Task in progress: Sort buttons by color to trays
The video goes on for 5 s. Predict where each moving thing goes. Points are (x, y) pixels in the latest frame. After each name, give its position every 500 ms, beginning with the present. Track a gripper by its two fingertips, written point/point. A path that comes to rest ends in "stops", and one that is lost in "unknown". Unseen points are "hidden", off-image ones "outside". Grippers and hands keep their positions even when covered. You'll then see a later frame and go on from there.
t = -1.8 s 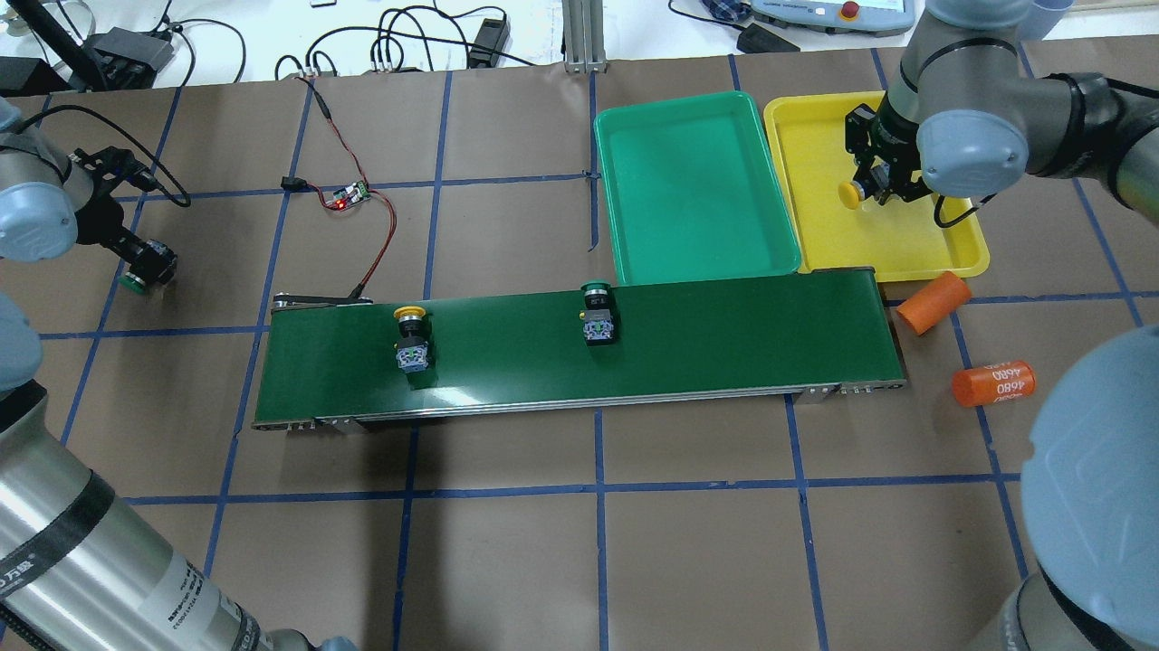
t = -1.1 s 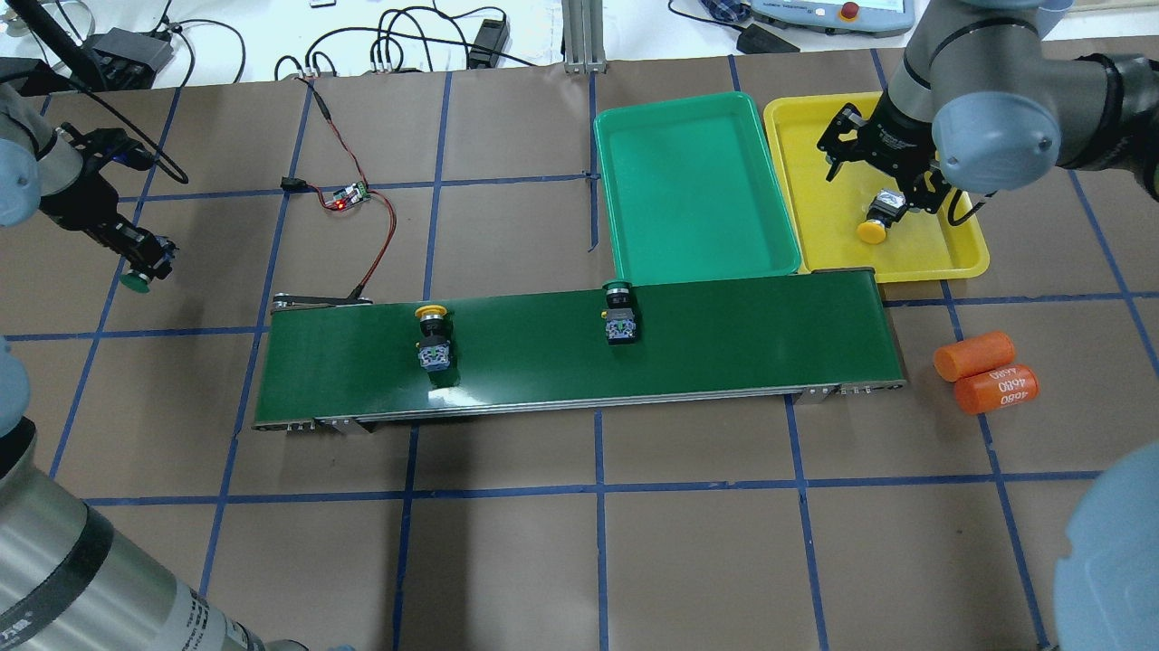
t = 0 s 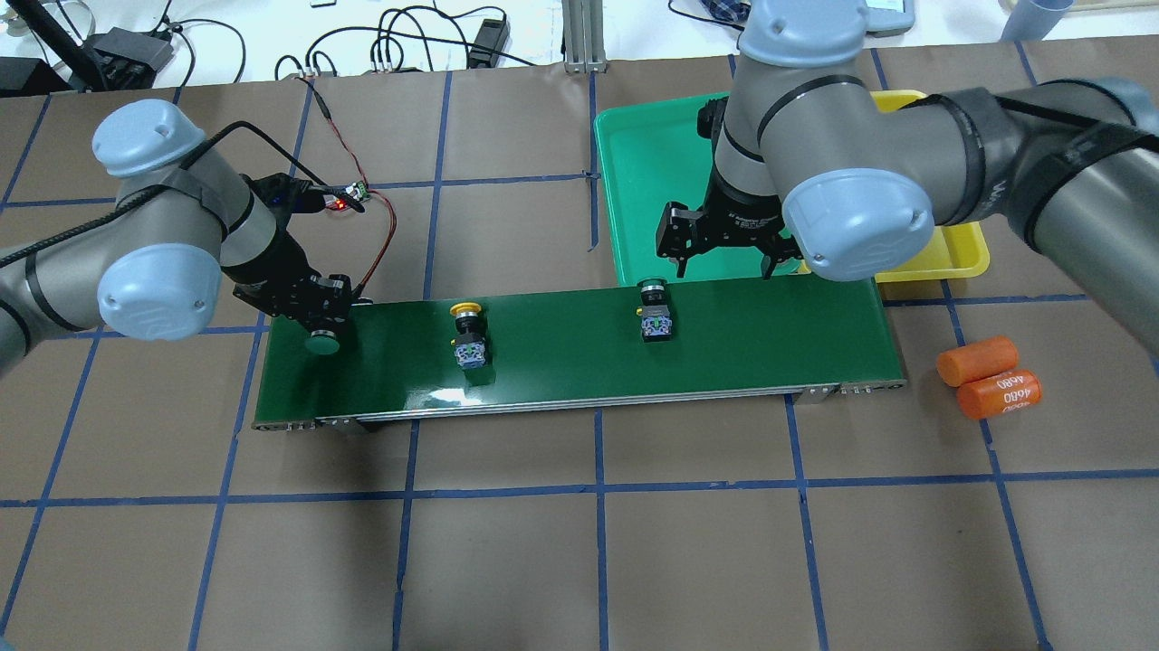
yellow push button: (469, 336) (484, 334) (499, 333) (515, 332) (530, 331) (547, 330) (563, 328) (578, 327) (594, 326) (610, 325) (624, 323)
green push button: (654, 309) (669, 309) (685, 305) (691, 269) (698, 233) (705, 210) (704, 206) (699, 215) (699, 215) hidden hidden
green push button: (326, 325) (340, 329) (356, 331) (371, 329) (385, 328) (402, 326) (418, 325) (432, 324) (449, 322) (464, 320) (479, 320)
robot's left gripper: (317, 326)/(344, 327) (324, 332)/(360, 333) (304, 339)/(368, 341) (246, 281)/(320, 281) (223, 239)/(307, 231) (239, 232)/(325, 221) stops
robot's right gripper: (685, 267)/(763, 270) (662, 304)/(733, 301) (659, 315)/(725, 311) (679, 315)/(710, 313) (682, 248)/(713, 247) (697, 205)/(726, 202) (688, 202)/(740, 196) (697, 186)/(769, 177) (662, 235)/(737, 227) (618, 277)/(690, 271) (606, 309)/(674, 303)

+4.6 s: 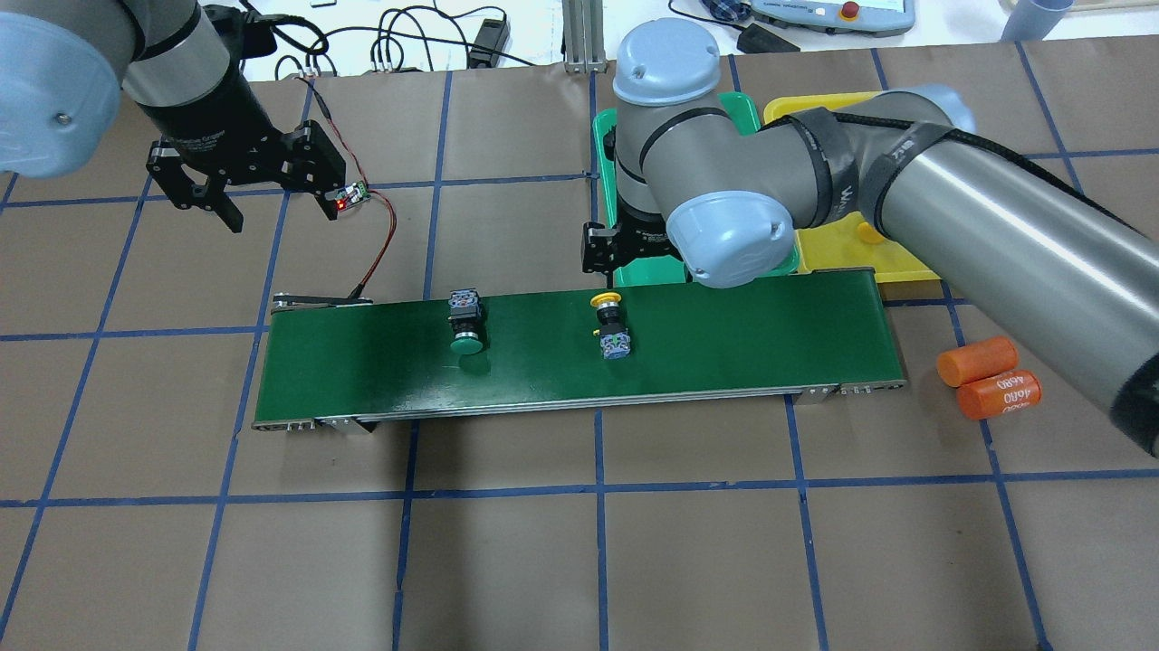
yellow push button: (612, 325) (625, 323) (638, 320) (664, 306) (730, 257) (796, 207) (832, 184) (833, 192) (833, 195) (833, 195) hidden
green push button: (465, 320) (481, 319) (496, 319) (510, 318) (525, 317) (539, 315) (554, 314) (570, 313) (586, 312) (602, 311) (618, 310)
robot's left gripper: (244, 225)/(331, 214) (243, 225)/(330, 214) (243, 225)/(330, 213) (242, 224)/(329, 212) (245, 224)/(333, 212) (265, 220)/(355, 207) (272, 218)/(361, 204) (272, 216)/(362, 202) (269, 198)/(359, 183) stops
robot's right gripper: (615, 281)/(687, 275) (606, 311)/(674, 305) (625, 328)/(666, 325) (647, 308)/(678, 306) (760, 230)/(794, 233) (816, 188)/(847, 191) (823, 172)/(854, 176) (814, 149)/(877, 156) (830, 140)/(912, 148) (733, 202)/(814, 202) (658, 253)/(733, 251)

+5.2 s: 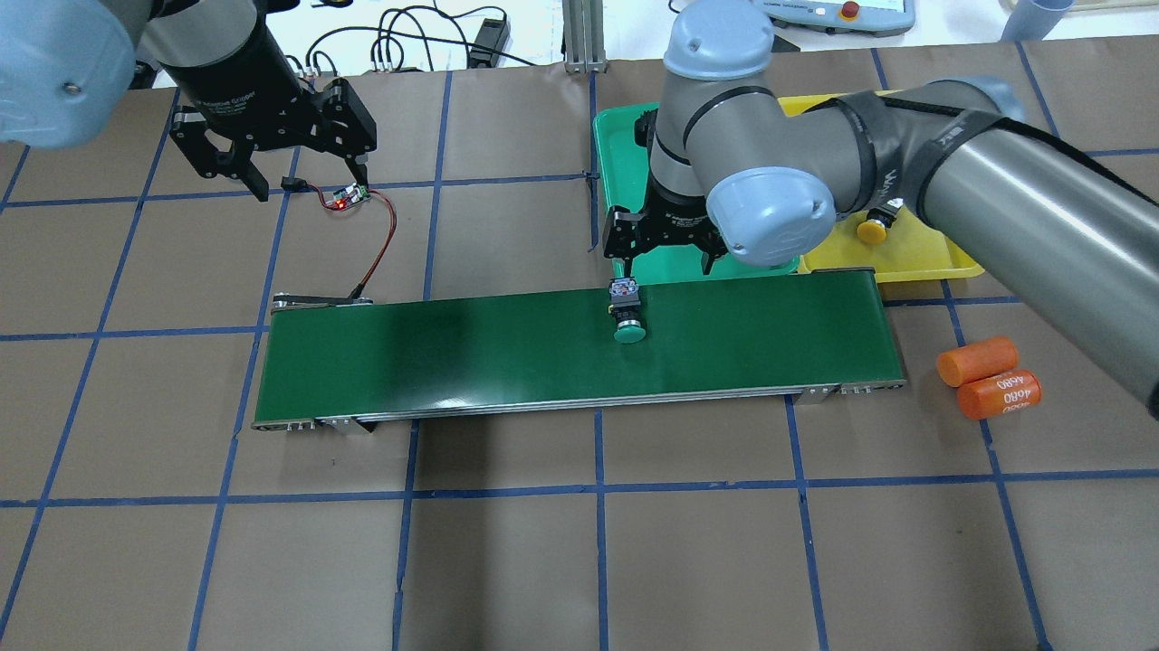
green push button: (627, 309) (642, 308) (652, 310) (655, 304) (670, 268) (681, 211) (670, 193) (661, 199) stops
robot's right gripper: (633, 269)/(705, 268) (607, 286)/(675, 286) (614, 294)/(673, 296) (638, 308)/(668, 310) (653, 255)/(684, 258) (670, 188)/(699, 193) (659, 168)/(687, 172) (654, 154)/(717, 159) (727, 156)/(808, 161) (775, 193)/(870, 198) (792, 229)/(887, 233)

